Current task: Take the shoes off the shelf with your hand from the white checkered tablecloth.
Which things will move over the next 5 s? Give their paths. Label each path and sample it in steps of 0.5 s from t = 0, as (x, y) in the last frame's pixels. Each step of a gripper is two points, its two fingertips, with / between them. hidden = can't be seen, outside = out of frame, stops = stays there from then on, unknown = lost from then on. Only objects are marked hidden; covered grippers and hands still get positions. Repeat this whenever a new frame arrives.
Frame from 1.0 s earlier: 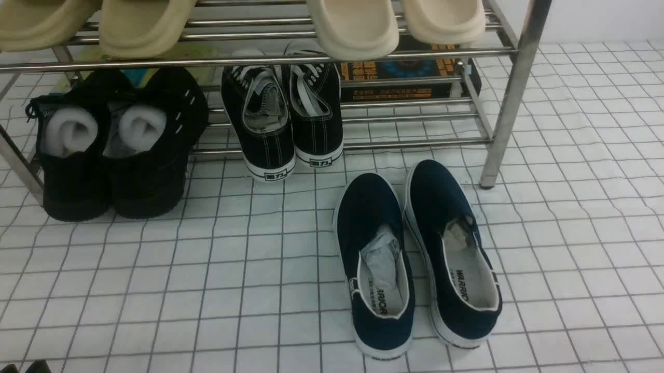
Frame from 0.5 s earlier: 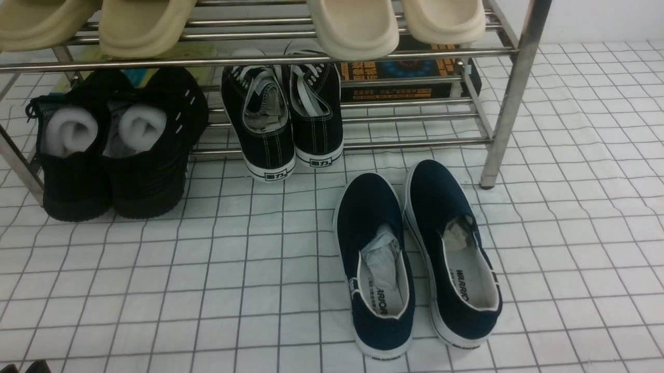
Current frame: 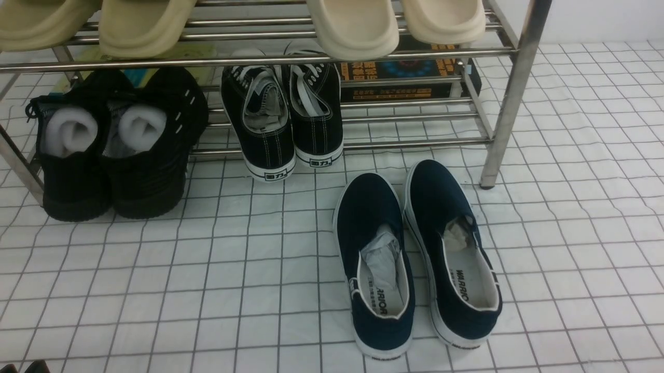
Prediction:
black athletic shoe: (82, 146) (82, 146) (82, 146) (82, 146) (82, 146) (82, 146) (85, 149) (23, 189) (34, 294) (39, 299) (39, 299)
robot's left gripper: outside outside/(69, 365) outside (59, 244)/(60, 244) (28, 132)/(29, 131) (5, 148)/(51, 136) (31, 172)/(55, 164) outside outside outside/(3, 204) (83, 148)/(118, 131)

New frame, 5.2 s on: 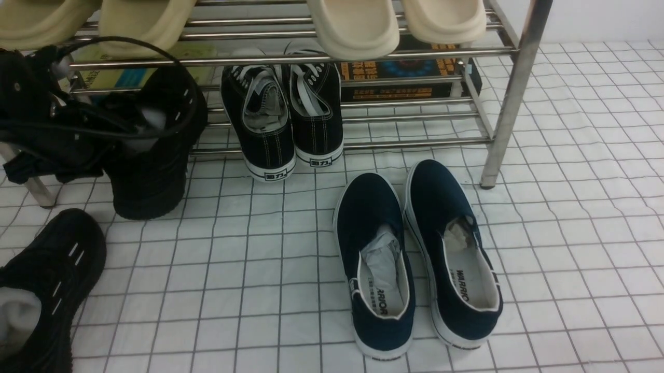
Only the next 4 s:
black athletic shoe: (154, 144) (123, 227) (128, 258) (133, 289) stops
robot's left gripper: (103, 161)/(125, 150) (76, 235)/(77, 234) (79, 313)/(86, 310) (22, 315)/(34, 312) (30, 356)/(30, 356) (19, 332)/(20, 332) outside stops

